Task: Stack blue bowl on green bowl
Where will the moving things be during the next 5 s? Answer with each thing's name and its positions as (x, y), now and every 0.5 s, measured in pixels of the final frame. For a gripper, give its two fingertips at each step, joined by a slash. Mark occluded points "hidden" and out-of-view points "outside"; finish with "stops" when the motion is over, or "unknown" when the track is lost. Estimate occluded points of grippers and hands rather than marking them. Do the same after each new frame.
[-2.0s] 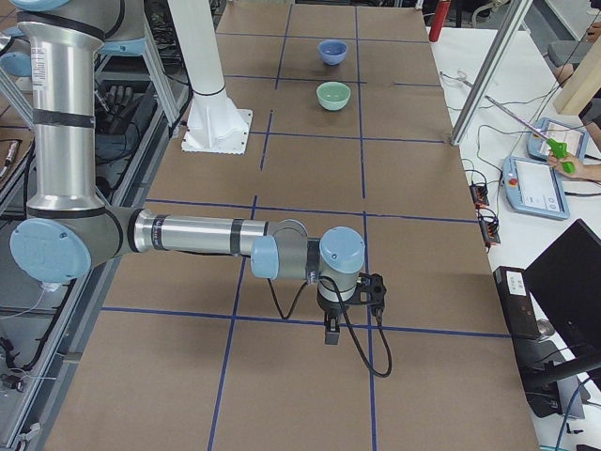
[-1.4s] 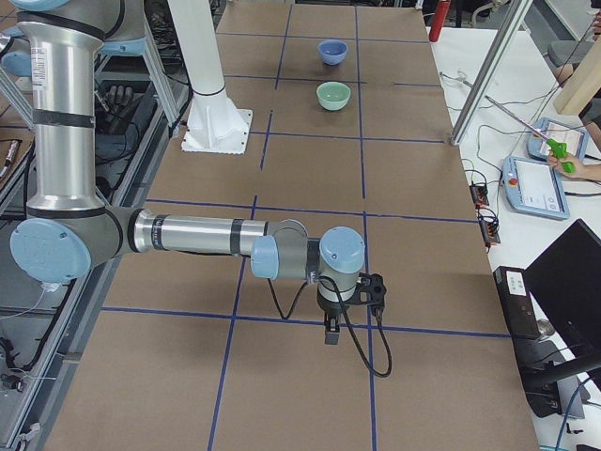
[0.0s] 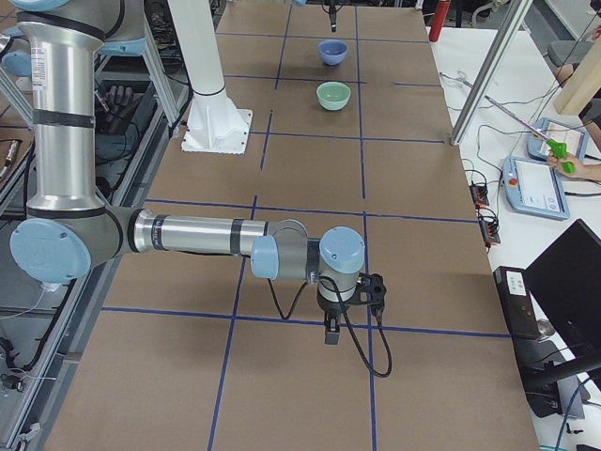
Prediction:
blue bowl: (332, 52) (332, 52) (330, 50) (328, 49) (326, 47) (327, 21) (332, 24) (334, 49) (336, 74) (335, 80) (335, 87)
right gripper: (333, 32)/(333, 28) (333, 44)/(333, 41) (331, 45)/(331, 41) (329, 43)/(329, 40) (327, 41)/(327, 39) (328, 16)/(328, 14) (332, 19)/(332, 17) (332, 43)/(332, 41) (333, 68)/(333, 66) (334, 70)/(334, 67) (334, 73)/(334, 68)

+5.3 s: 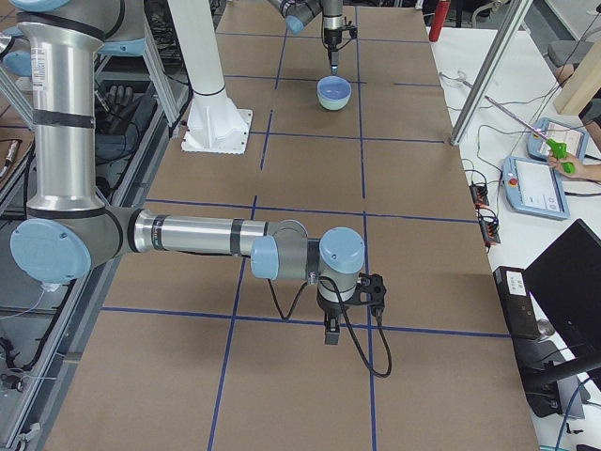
right gripper: (334, 74)/(334, 69) (343, 54)/(343, 50) outside outside outside outside outside outside outside outside outside

